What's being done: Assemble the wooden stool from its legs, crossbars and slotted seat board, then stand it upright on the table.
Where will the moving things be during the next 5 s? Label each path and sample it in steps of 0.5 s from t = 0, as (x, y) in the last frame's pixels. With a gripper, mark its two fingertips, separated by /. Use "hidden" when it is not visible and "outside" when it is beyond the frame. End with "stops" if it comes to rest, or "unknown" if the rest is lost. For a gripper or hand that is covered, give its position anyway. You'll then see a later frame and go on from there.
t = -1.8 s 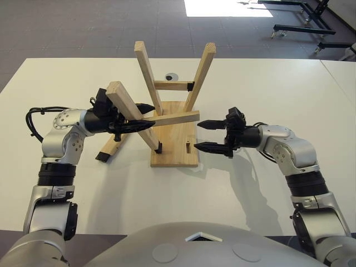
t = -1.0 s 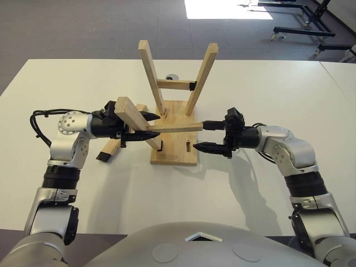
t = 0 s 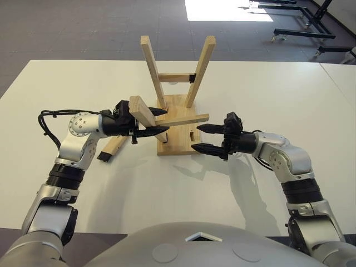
wooden stool seat with attached leg pair: (179, 100) (177, 103) (175, 106) stops
wooden leg with crossbar: (157, 118) (157, 124) (157, 130) stops
slotted wooden leg with black tip: (122, 132) (122, 132) (122, 132) (122, 132) (122, 132) (122, 132) (122, 132) (120, 131) (111, 114) (71, 45) (81, 3)
left gripper: (170, 127)/(168, 112) (166, 143)/(161, 126) (163, 158)/(155, 140) (153, 154)/(141, 138) (143, 149)/(126, 136) (132, 145)/(112, 135) (129, 140)/(112, 133) (119, 142)/(110, 136) (112, 128)/(102, 124) (79, 51)/(64, 47) (92, 1)/(80, 0)
right gripper: (191, 146)/(196, 127) (191, 145)/(198, 126) (192, 143)/(200, 125) (201, 135)/(212, 120) (210, 127)/(223, 115) (219, 120)/(235, 111) (217, 119)/(233, 111) (215, 122)/(231, 115) (217, 120)/(233, 113) (245, 80)/(261, 77) (244, 22)/(261, 21)

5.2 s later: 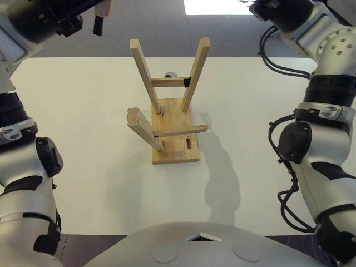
wooden leg with crossbar: (155, 130) (155, 130) (155, 130) (155, 130) (155, 130) (155, 130) (155, 130) (155, 130) (153, 128) (144, 122) (144, 119)
slotted wooden leg with black tip: (103, 3) (147, 5) (162, 10) (166, 13) (168, 15) (171, 17) (184, 17) (239, 8) (260, 9) (262, 10) (261, 14)
left gripper: (115, 0)/(107, 0) (154, 12)/(143, 3) (165, 25)/(154, 13) (167, 31)/(156, 19) (168, 32)/(157, 20) (147, 23)/(133, 14) (111, 24)/(91, 22) (144, 145)/(125, 134) (166, 167)/(141, 152) (148, 160)/(122, 147) (149, 167)/(125, 152)
right gripper: (231, 0)/(249, 0) outside outside (185, 0)/(200, 0) (186, 0)/(200, 0) (187, 0)/(200, 0) (190, 0)/(202, 0) outside outside outside outside

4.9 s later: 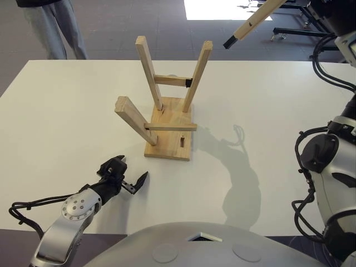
wooden leg with crossbar: (145, 121) (140, 112) stops
slotted wooden leg with black tip: (261, 14) (258, 16) (256, 48) (254, 81) (253, 92) (248, 103) (235, 115) (218, 114) (220, 117) (217, 119) (216, 120)
left gripper: (148, 171)/(125, 156) (153, 150)/(128, 139) (119, 156)/(95, 151) (84, 163)/(62, 164) (75, 160)/(54, 162) (81, 153)/(60, 153) (84, 147)/(64, 146) (88, 145)/(68, 142) (91, 144)/(72, 141) (95, 145)/(76, 141) (97, 145)/(77, 141)
right gripper: outside outside outside (233, 88)/(240, 81) (238, 81)/(242, 77) (233, 94)/(238, 86) (221, 108)/(225, 98) (204, 108)/(209, 97) (205, 113)/(210, 101) (202, 115)/(206, 103) (201, 117)/(205, 105)

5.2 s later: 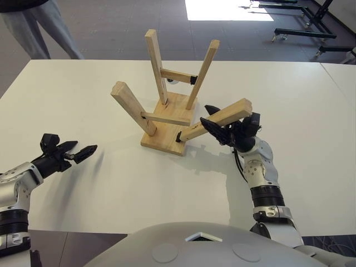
wooden leg with crossbar: (140, 110) (141, 112) (141, 112) (139, 111) (139, 111) (139, 111) (136, 109) (134, 109) (133, 108) stops
slotted wooden leg with black tip: (216, 120) (214, 121) (215, 119) (212, 119) (213, 121) (211, 122) (201, 118) (196, 117) (192, 116) (189, 115) (189, 115)
left gripper: (97, 145)/(78, 141) (99, 146)/(79, 142) (100, 146)/(80, 142) (100, 146)/(80, 142) (100, 146)/(80, 142) (100, 146)/(80, 142) (101, 146)/(80, 142) (102, 146)/(82, 142) (106, 147)/(86, 143) (114, 150)/(94, 145) (122, 142)/(103, 136)
right gripper: (200, 117)/(205, 106) (194, 122)/(197, 108) (196, 121)/(200, 106) (195, 120)/(198, 106) (194, 122)/(197, 108) (192, 122)/(197, 108) (182, 120)/(187, 106) (176, 120)/(181, 105) (172, 120)/(177, 105) stops

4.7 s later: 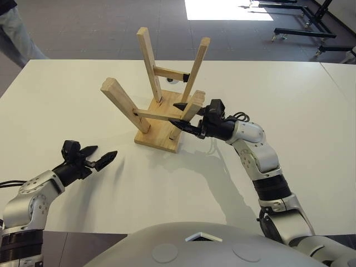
wooden leg with crossbar: (132, 106) (134, 105) (135, 104) (135, 103) (134, 102) (135, 101) (135, 100) (133, 100) (132, 100) (135, 100) (137, 99)
left gripper: (117, 151)/(98, 146) (125, 135)/(106, 129) (137, 121)/(124, 117) (150, 109)/(140, 108) (160, 90)/(149, 91) (162, 88)/(153, 90) (158, 93)/(148, 95) (154, 86)/(145, 88) (142, 63)/(128, 64) outside outside

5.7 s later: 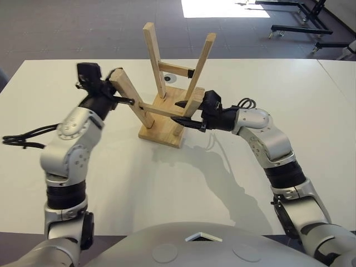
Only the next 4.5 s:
wooden stool seat with attached leg pair: (171, 90) (171, 91) (179, 88) (174, 90) stops
wooden leg with crossbar: (138, 99) (138, 100) (149, 97) (143, 96) (137, 97) stops
slotted wooden leg with black tip: (190, 111) (189, 111) (199, 108) (193, 110) (187, 113) stops
left gripper: (123, 68)/(115, 71) (102, 66)/(93, 69) (134, 77)/(126, 78) (123, 87)/(115, 90) (113, 103)/(106, 105) (99, 115)/(91, 117) (113, 128)/(108, 127) (121, 135)/(113, 129) (136, 140)/(121, 129) (148, 145)/(130, 132)
right gripper: (170, 117)/(175, 103) (170, 118)/(174, 104) (179, 115)/(184, 101) (174, 113)/(179, 100) (167, 128)/(175, 111) (184, 147)/(192, 125) (188, 148)/(200, 129) (191, 145)/(204, 127) (207, 114)/(227, 101) (214, 91)/(236, 81)

